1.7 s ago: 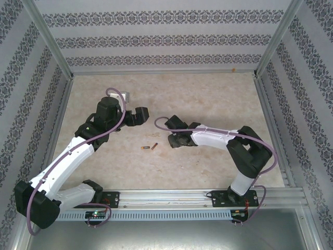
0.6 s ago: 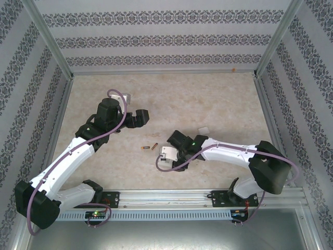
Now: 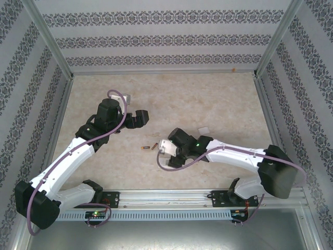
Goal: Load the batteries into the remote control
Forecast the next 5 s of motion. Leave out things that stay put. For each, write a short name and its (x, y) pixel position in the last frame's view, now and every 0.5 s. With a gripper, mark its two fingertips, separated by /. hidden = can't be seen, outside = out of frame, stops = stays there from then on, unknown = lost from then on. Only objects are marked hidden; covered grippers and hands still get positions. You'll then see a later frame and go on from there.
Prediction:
robot's left gripper: (130, 114)/(147, 114) (122, 118)/(140, 118) (121, 119)/(138, 119) (119, 120)/(137, 120) (134, 136)/(149, 135) (145, 151)/(159, 149) (145, 151)/(159, 149) (146, 152)/(159, 150) (150, 160)/(161, 159) (156, 164)/(163, 163) (158, 164)/(162, 164)
robot's right gripper: (170, 162)/(173, 148) (157, 138)/(166, 141) (153, 144)/(159, 147) (156, 147)/(157, 147) (183, 152)/(184, 152) (182, 166)/(182, 166) (180, 165)/(181, 166) (180, 165)/(183, 166) (181, 165)/(183, 165) stops

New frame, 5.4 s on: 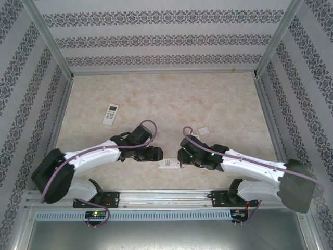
black and orange battery: hidden (145, 148) hidden hidden hidden (183, 163) hidden hidden hidden (183, 164) (183, 164)
robot's left gripper: (151, 158)/(161, 157) (113, 132)/(126, 125) (105, 135)/(118, 127) (106, 137)/(119, 129) (119, 136)/(131, 129) (142, 150)/(158, 148) (141, 149)/(157, 147) (141, 150)/(157, 147) (143, 153)/(158, 151) (151, 161)/(162, 159) (156, 161)/(163, 159)
robot's right gripper: (180, 155)/(185, 156) (151, 145)/(161, 139) (141, 150)/(147, 143) (148, 149)/(149, 148) (164, 141)/(164, 141) (187, 163)/(187, 164) (184, 164)/(184, 165) (182, 165)/(185, 165) (180, 157)/(184, 158) (182, 158)/(185, 158) (182, 160)/(184, 160)

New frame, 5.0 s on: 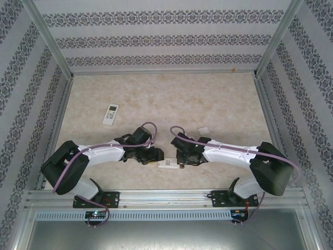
robot's left gripper: (156, 161)/(163, 159) (156, 164)/(161, 162) (156, 164)/(163, 162) (153, 164)/(164, 161) (149, 160)/(162, 158) (143, 151)/(159, 150) (140, 151)/(156, 150) (139, 150)/(155, 150) (135, 149)/(150, 147) stops
robot's right gripper: (182, 160)/(184, 160) (187, 167)/(189, 167) (187, 164)/(189, 165) (184, 164)/(185, 164) (184, 150)/(191, 150) (197, 132)/(213, 130) (199, 133)/(210, 131) (191, 132)/(199, 128) (184, 165)/(187, 156) (180, 169)/(182, 160) (180, 169)/(182, 159)

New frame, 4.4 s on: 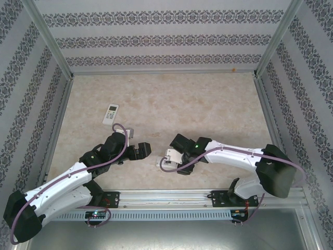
robot's left gripper: (134, 149)/(150, 148) (134, 149)/(149, 148) (135, 151)/(150, 149) (140, 156)/(155, 155) (149, 159)/(160, 158) (152, 162)/(160, 162) stops
robot's right gripper: (181, 170)/(183, 160) (180, 169)/(182, 160) (179, 169)/(182, 157) (177, 159)/(188, 153) (184, 161)/(192, 163) (181, 162)/(189, 163) (180, 161)/(187, 163) (179, 162)/(181, 163) (181, 159)/(186, 162) (179, 160)/(184, 162) (178, 160)/(182, 162)

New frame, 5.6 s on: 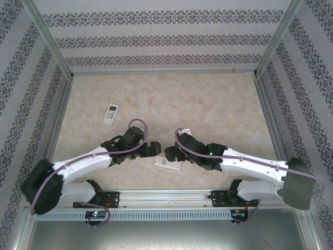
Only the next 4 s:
white remote control: (168, 162) (168, 162) (164, 161) (148, 155) hidden hidden hidden hidden (122, 116)
white battery cover: (177, 165) (177, 165) (174, 165) (153, 162) hidden hidden hidden hidden hidden
robot's left gripper: (144, 150)/(159, 149) (131, 146)/(145, 140) (128, 149)/(142, 142) (140, 147)/(146, 142) (137, 135)/(139, 134) (122, 106)/(124, 107) (121, 109)/(127, 113) (116, 101)/(137, 101) (94, 132)/(114, 131)
robot's right gripper: (168, 151)/(184, 147) (163, 167)/(170, 153) (164, 167)/(167, 159) (141, 151)/(147, 147) (143, 142)/(155, 136) (159, 137)/(173, 134) (171, 134)/(185, 132) (214, 121)/(232, 127) (221, 123)/(238, 126)

